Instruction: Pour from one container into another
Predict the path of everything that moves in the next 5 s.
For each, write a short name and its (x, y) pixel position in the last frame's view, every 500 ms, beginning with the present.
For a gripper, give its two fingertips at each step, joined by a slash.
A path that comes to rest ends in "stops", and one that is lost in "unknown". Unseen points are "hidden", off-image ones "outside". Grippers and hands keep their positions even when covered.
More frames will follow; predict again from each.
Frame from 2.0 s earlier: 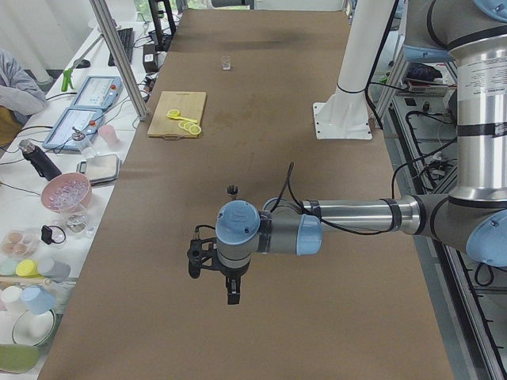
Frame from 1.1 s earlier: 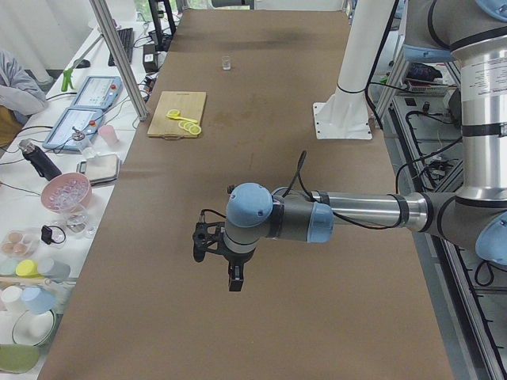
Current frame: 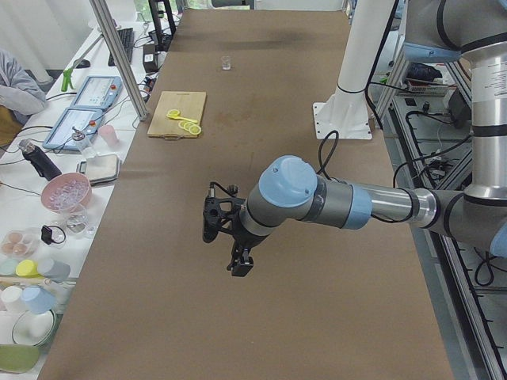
robot's left gripper: (230, 268)/(230, 233) (222, 270)/(222, 234) (234, 290)/(231, 255) (234, 291)/(231, 256) (233, 288)/(232, 253) (232, 283)/(232, 250) (213, 261)/(220, 229) (204, 251)/(217, 222) (206, 235)/(225, 215) (217, 226)/(236, 214) (224, 232)/(241, 221)
robot's right gripper: (246, 6)/(249, 0) (246, 6)/(249, 0) (246, 6)/(249, 0) (246, 6)/(249, 0) (245, 6)/(248, 0) (243, 11)/(243, 5) (240, 13)/(238, 8) (234, 12)/(230, 7) (237, 22)/(230, 18) (244, 35)/(233, 34) (239, 39)/(226, 37)

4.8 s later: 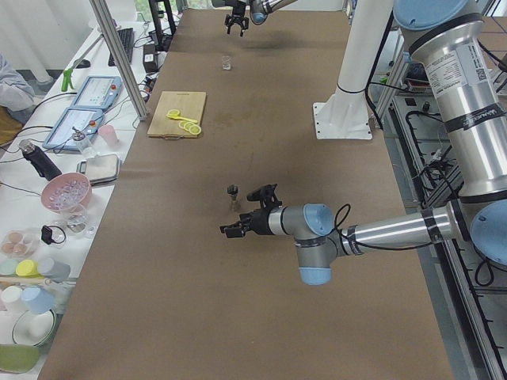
small clear glass: (227, 63) (227, 63) (227, 63) (227, 63) (227, 63) (227, 63) (225, 61) (223, 57) (221, 54) (217, 46) (213, 38)
robot's left gripper: (222, 229)/(240, 218) (227, 232)/(244, 221) (227, 224)/(240, 212) (236, 211)/(245, 197) (254, 207)/(259, 192) (256, 211)/(258, 196) (254, 219)/(255, 203) (250, 212)/(250, 199) (246, 210)/(245, 194) (240, 212)/(238, 196) (231, 209)/(229, 197)
robot's right gripper: (242, 38)/(230, 36) (233, 44)/(220, 42) (233, 53)/(220, 51) (233, 59)/(219, 57) (233, 63)/(219, 60) (232, 65)/(220, 63) (233, 66)/(222, 64) (231, 66)/(224, 65) (225, 58)/(218, 56) (218, 47)/(211, 45) (214, 39)/(207, 36)

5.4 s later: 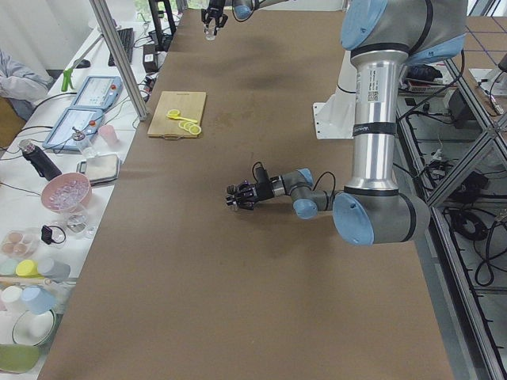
steel jigger: (233, 198) (228, 175) (221, 152) (212, 132) (203, 111) (204, 105) (208, 103) (212, 101) (220, 95) (230, 86) (240, 78)
small clear glass: (210, 32) (219, 36) (227, 39) (234, 39) (241, 40) (245, 41) (248, 43) (252, 45) (254, 45) (256, 43) (259, 42)
robot's left gripper: (227, 204)/(227, 199) (227, 193)/(227, 189) (211, 151)/(212, 148) (197, 120)/(199, 118) (195, 111)/(197, 109) (198, 111)/(200, 109) (202, 111)/(204, 109) (206, 108)/(208, 106) (215, 100)/(217, 98) (230, 87)/(233, 85) (236, 79)/(239, 77)
robot's right gripper: (215, 37)/(207, 35) (224, 39)/(216, 37) (233, 45)/(225, 43) (242, 46)/(233, 44) (245, 45)/(237, 43) (250, 44)/(241, 42) (253, 46)/(244, 44) (256, 50)/(247, 48) (261, 52)/(252, 51) (269, 47)/(259, 45) (268, 47)/(259, 45)

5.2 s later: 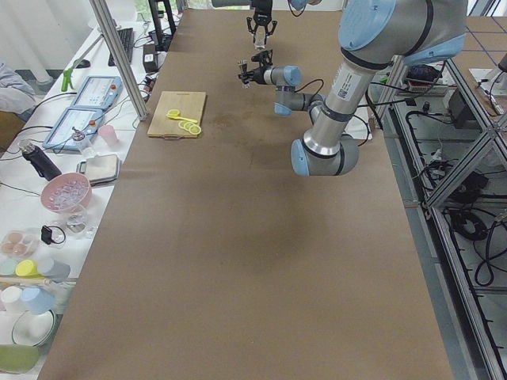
small clear glass: (260, 41) (253, 40) (248, 40) (247, 43) (246, 44) stops
robot's right gripper: (265, 46)/(255, 45) (256, 43)/(247, 42) (253, 45)/(244, 44) (252, 47)/(243, 46) (252, 47)/(243, 47) (251, 47)/(241, 47) (246, 51)/(237, 51) (246, 51)/(236, 51) (249, 48)/(239, 49) (250, 46)/(240, 48) (248, 51)/(238, 53)

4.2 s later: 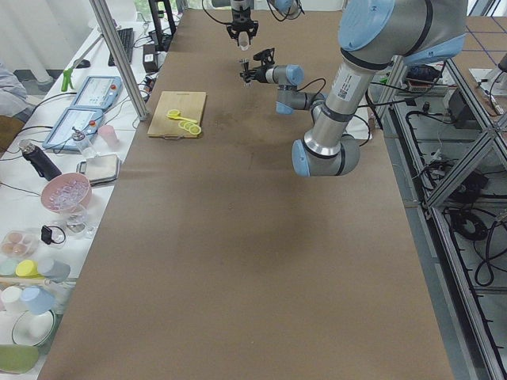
small clear glass: (244, 43) (244, 45) (245, 47) (245, 50) (244, 51) (243, 53) (242, 55) (242, 56) (242, 49) (241, 38) (240, 31)
robot's right gripper: (250, 46)/(240, 47) (249, 49)/(239, 50) (248, 51)/(238, 54) (251, 51)/(241, 53) (252, 50)/(242, 53) (249, 51)/(240, 54) (247, 51)/(238, 55) (248, 52)/(239, 55) (249, 51)/(240, 54) (249, 45)/(239, 48) (246, 29)/(236, 31)

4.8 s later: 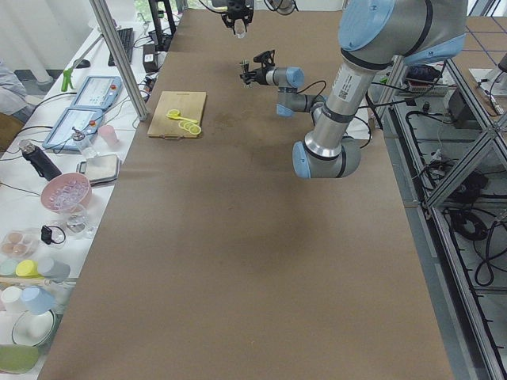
steel jigger: (246, 74) (240, 85) (234, 96) (228, 111) (226, 148) (231, 164) (237, 180) (243, 189) (251, 195) (254, 198) (256, 199)
small clear glass: (240, 31) (240, 32) (241, 33) (240, 36) (235, 45) (239, 52) (242, 59) (244, 62) (246, 65) stops
robot's left gripper: (241, 77)/(244, 75) (241, 77)/(244, 75) (232, 86)/(235, 84) (219, 115)/(222, 114) (217, 151)/(220, 148) (215, 175)/(217, 171) (228, 187)/(230, 183) (235, 196)/(235, 192) (243, 201)/(243, 197) (247, 202)/(247, 199) (249, 203)/(249, 199)
robot's right gripper: (246, 34)/(236, 36) (246, 29)/(237, 30) (246, 34)/(237, 35) (245, 39)/(237, 40) (240, 49)/(232, 50) (243, 57)/(235, 58) (247, 63)/(239, 64) (249, 66)/(242, 67) (251, 68)/(243, 70) stops

